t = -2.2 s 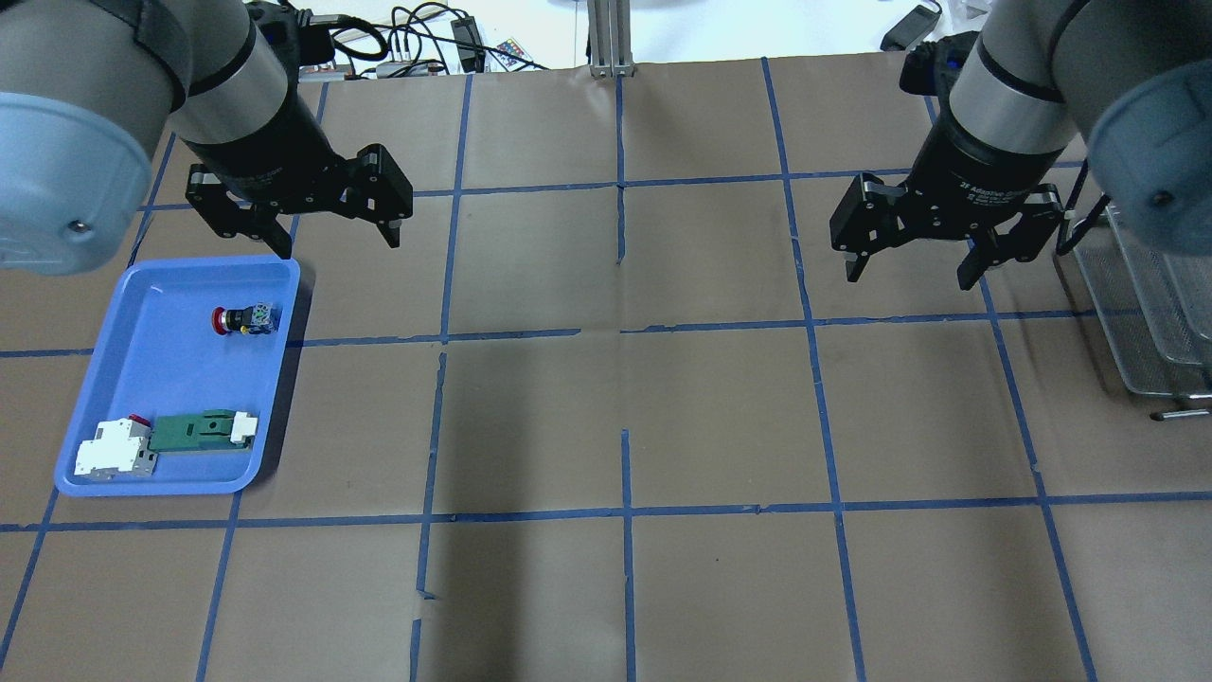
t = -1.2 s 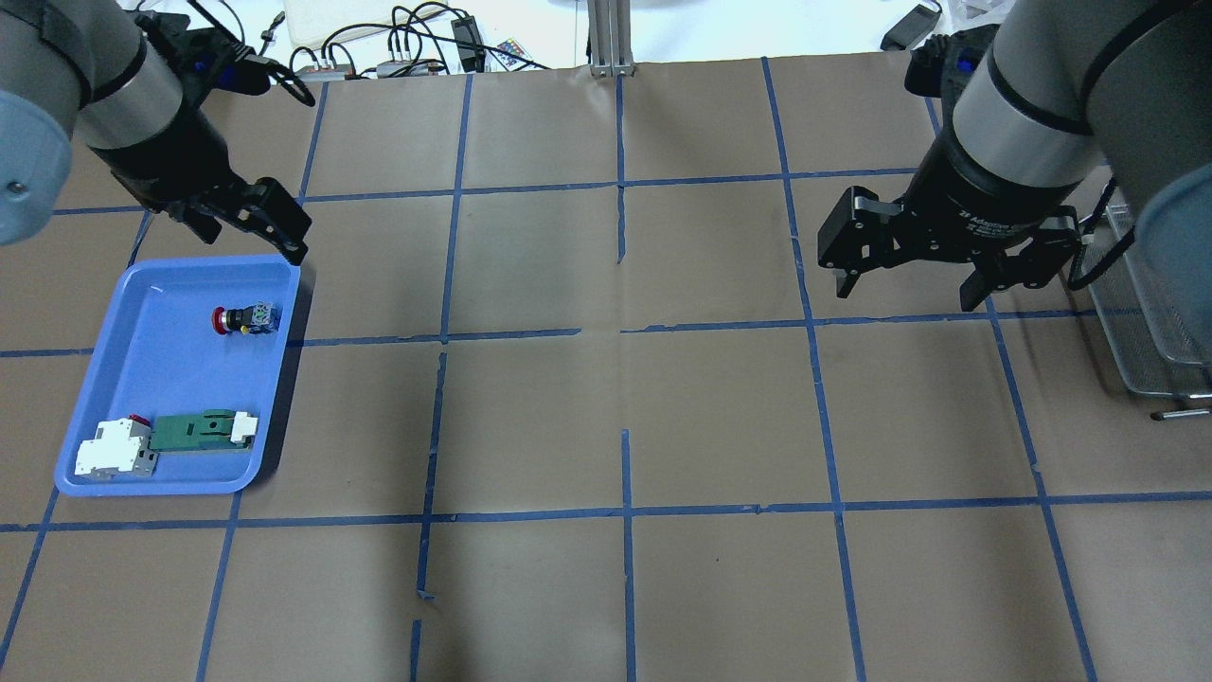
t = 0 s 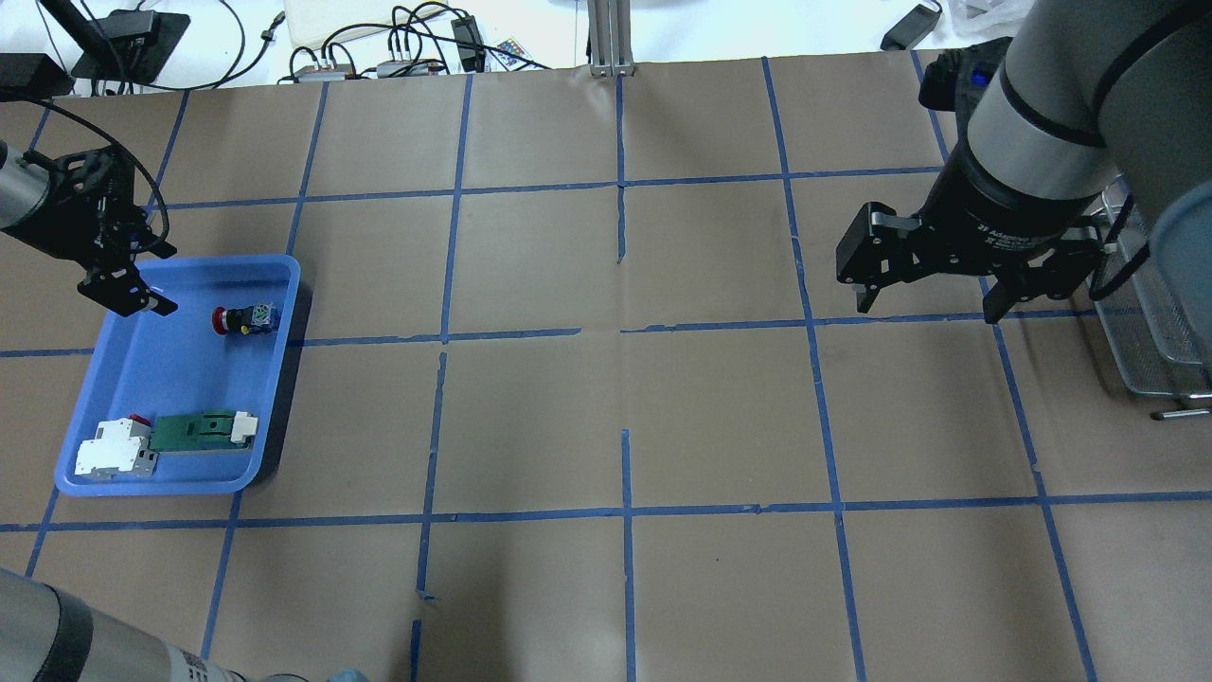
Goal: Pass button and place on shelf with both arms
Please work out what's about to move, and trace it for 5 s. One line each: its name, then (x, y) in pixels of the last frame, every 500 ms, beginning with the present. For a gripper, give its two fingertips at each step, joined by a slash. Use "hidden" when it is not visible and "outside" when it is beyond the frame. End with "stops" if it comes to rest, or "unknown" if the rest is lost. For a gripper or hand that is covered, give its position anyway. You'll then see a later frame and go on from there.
red-capped push button: (244, 320) (244, 320) (244, 320) (245, 315) (249, 295) (302, 262) (445, 217) (585, 223) (707, 245) (760, 259) (774, 259)
robot's left gripper: (171, 257)/(172, 309) (215, 267)/(205, 322) (229, 297)/(219, 348) (240, 308)/(232, 348) (232, 305)/(228, 328) (297, 256)/(291, 282) (450, 212)/(445, 240) (572, 221)/(570, 251) (693, 244)/(697, 277) (736, 258)/(741, 294) (751, 262)/(757, 299)
robot's right gripper: (869, 303)/(986, 313) (871, 308)/(988, 318) (871, 305)/(987, 316) (876, 304)/(993, 315) (870, 298)/(986, 311) (867, 292)/(977, 284) (884, 281)/(966, 244) (897, 284)/(942, 215) (887, 282)/(907, 203) (882, 265)/(889, 186) (854, 259)/(856, 177)

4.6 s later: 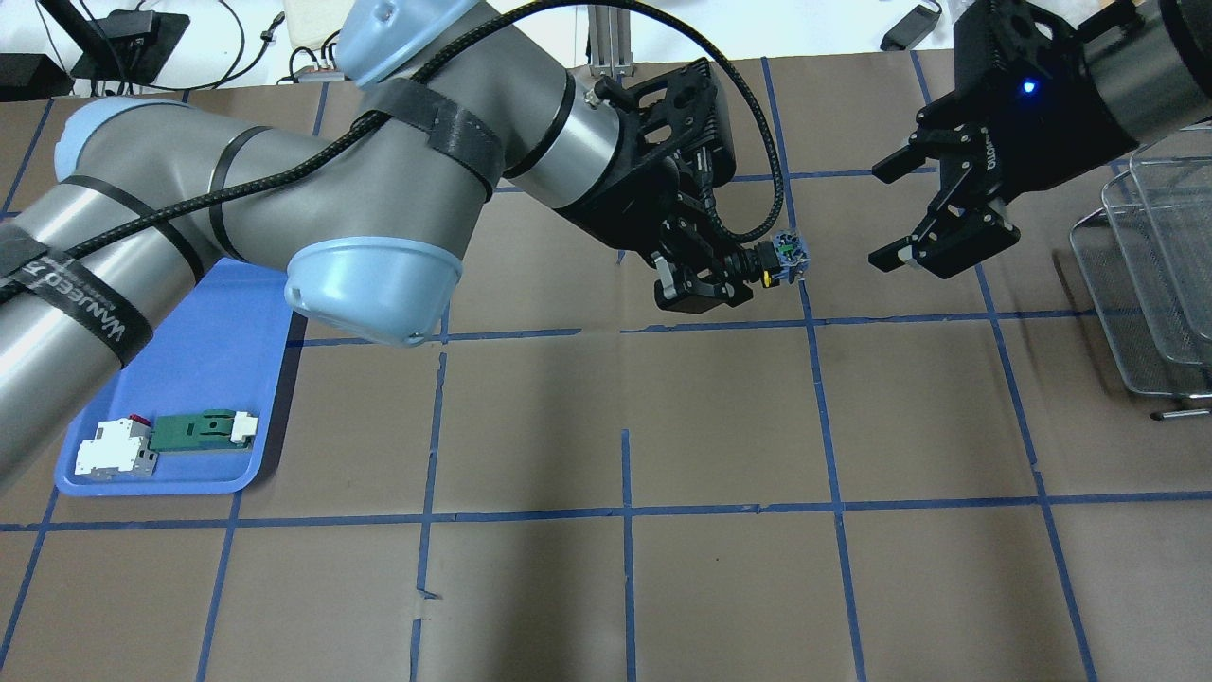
robot's right gripper: (877, 261)/(881, 180) (846, 266)/(848, 184) (818, 279)/(818, 197) (810, 273)/(811, 190) (798, 286)/(799, 203) (810, 312)/(809, 226) (809, 312)/(809, 223) (801, 292)/(802, 206) (793, 289)/(797, 205) (792, 290)/(796, 206) (788, 287)/(792, 214)

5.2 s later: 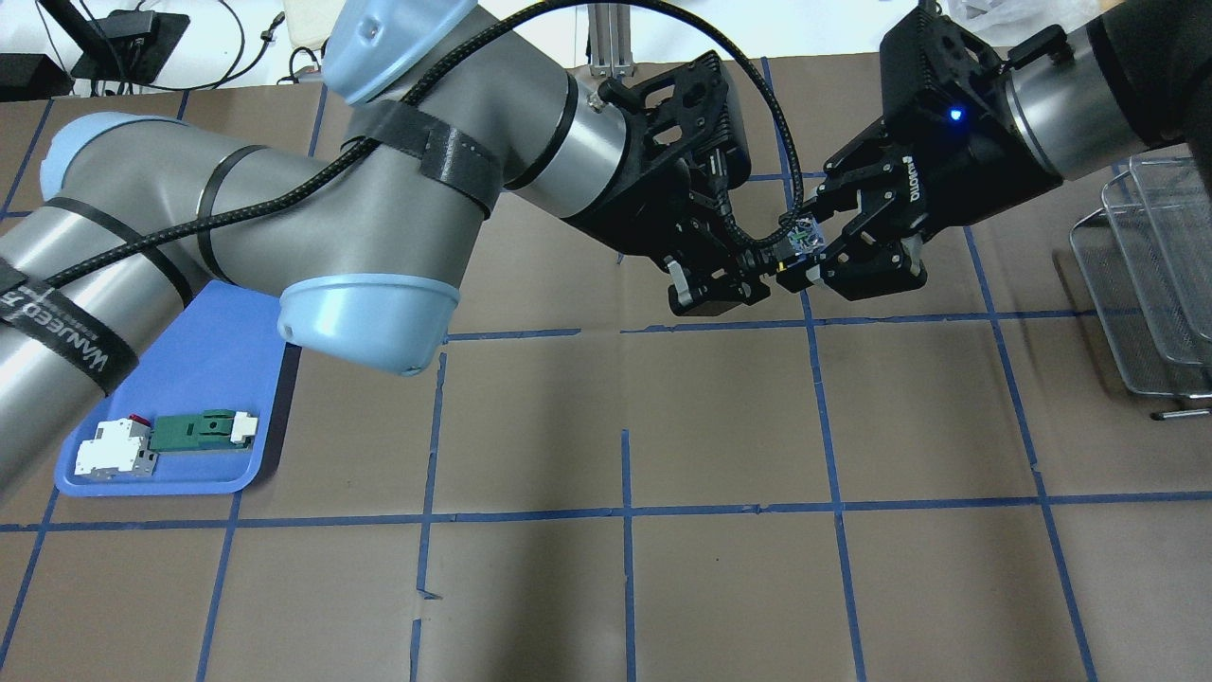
red-capped push button: (780, 250) (777, 250) (775, 250) (769, 248) (942, 215) (1116, 181) hidden hidden hidden hidden hidden
robot's left gripper: (756, 258)/(764, 297) (756, 256)/(764, 294) (747, 237)/(761, 307) (734, 218)/(750, 297) (646, 204)/(674, 275) (437, 230)/(481, 286) (336, 239)/(412, 275) (304, 253)/(387, 283) (297, 216)/(382, 247) stops
robot's right gripper: (785, 281)/(788, 225) (786, 279)/(789, 232) (787, 279)/(790, 234) (790, 275)/(792, 235) (874, 230)/(878, 192) (1129, 186)/(1141, 148) outside outside outside outside outside

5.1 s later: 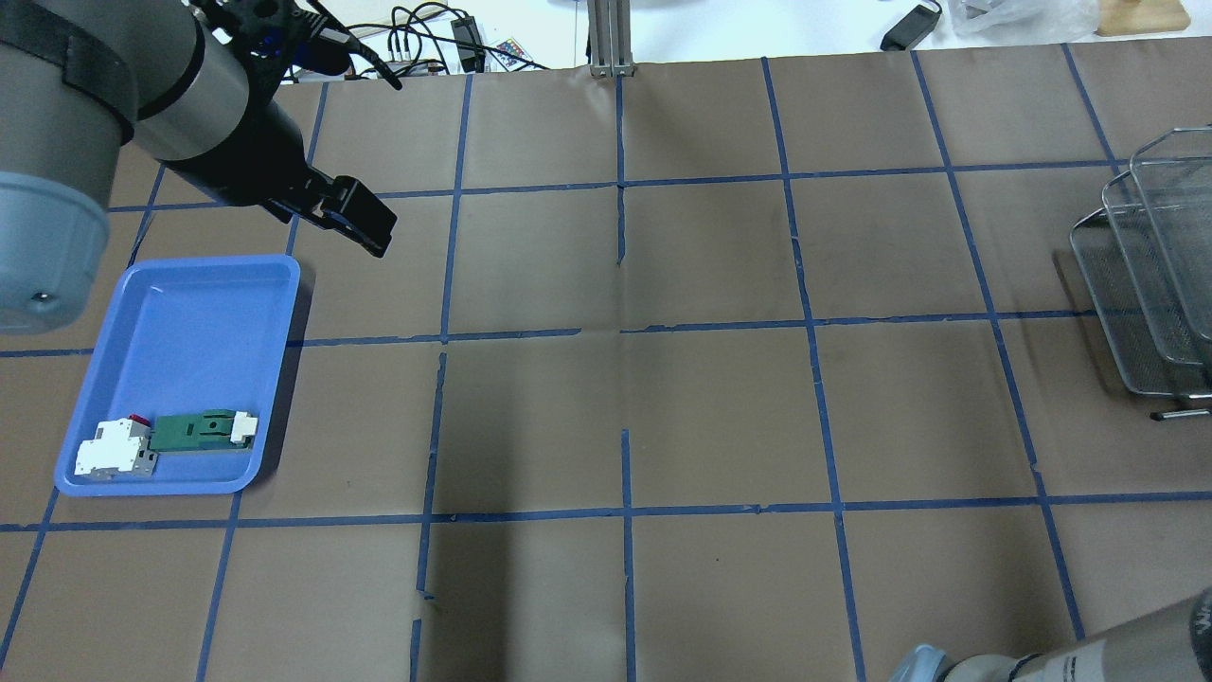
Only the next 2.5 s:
robot's left gripper: (297, 215)/(383, 246) (279, 219)/(369, 238) (262, 233)/(358, 232) (247, 245)/(344, 234) (249, 258)/(345, 246) (249, 260)/(345, 246)
robot's right gripper: outside outside outside (1038, 237)/(1142, 230) (912, 330)/(1024, 330) (876, 336)/(990, 340)

